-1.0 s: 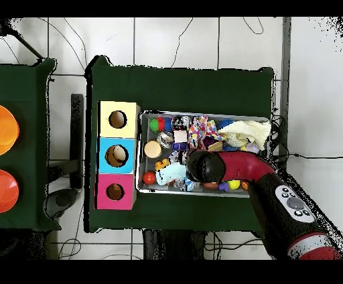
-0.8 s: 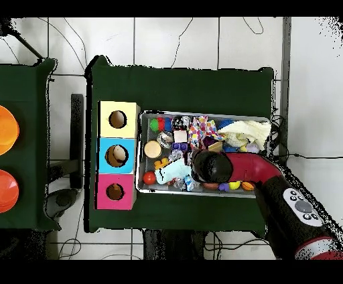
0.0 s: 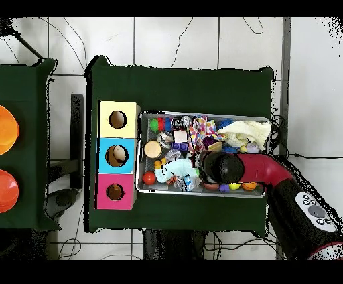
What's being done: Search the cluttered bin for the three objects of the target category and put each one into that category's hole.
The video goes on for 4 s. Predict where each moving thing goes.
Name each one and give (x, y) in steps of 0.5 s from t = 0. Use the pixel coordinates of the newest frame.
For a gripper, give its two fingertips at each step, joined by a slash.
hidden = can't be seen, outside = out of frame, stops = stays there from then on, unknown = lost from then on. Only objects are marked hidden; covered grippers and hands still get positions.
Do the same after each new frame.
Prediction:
green spiky ball: (198, 172) (198, 171) (200, 170) (201, 169) (202, 168) (203, 166) (199, 164) stops
yellow tennis ball: hidden hidden hidden hidden hidden hidden (232, 154) (241, 152) (245, 156)
gripper: (195, 158)/(204, 159) (194, 159)/(203, 159) (198, 159)/(208, 159) (197, 157)/(206, 156) (199, 157)/(207, 156) (202, 156)/(210, 154) (213, 151)/(221, 149) (218, 148)/(226, 145) (207, 141)/(216, 137)

